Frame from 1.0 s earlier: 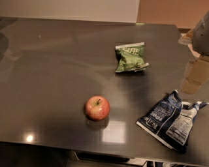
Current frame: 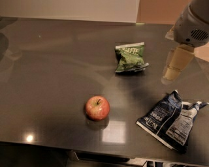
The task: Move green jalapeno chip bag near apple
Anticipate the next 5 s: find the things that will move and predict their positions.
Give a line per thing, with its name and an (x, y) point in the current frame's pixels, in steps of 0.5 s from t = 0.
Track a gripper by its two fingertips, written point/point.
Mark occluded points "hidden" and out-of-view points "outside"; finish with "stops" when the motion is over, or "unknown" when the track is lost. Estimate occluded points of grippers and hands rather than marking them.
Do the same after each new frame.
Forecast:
green jalapeno chip bag: (130, 58) (130, 58) (130, 58) (130, 58) (130, 58) (134, 58) (134, 60) (132, 64) (127, 70) (121, 81) (118, 86)
robot gripper: (166, 82)/(167, 37) (150, 76)/(156, 37) (135, 69)/(145, 38) (130, 72)/(140, 45) (129, 74)/(137, 50) (133, 71)/(137, 60) (135, 69)/(137, 64) (135, 72)/(136, 68) (134, 80)/(135, 76) (132, 89)/(133, 85) (130, 94)/(131, 89)

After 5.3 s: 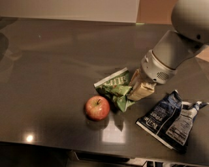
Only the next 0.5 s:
robot gripper: (128, 98)/(130, 92) (134, 110)/(129, 80)

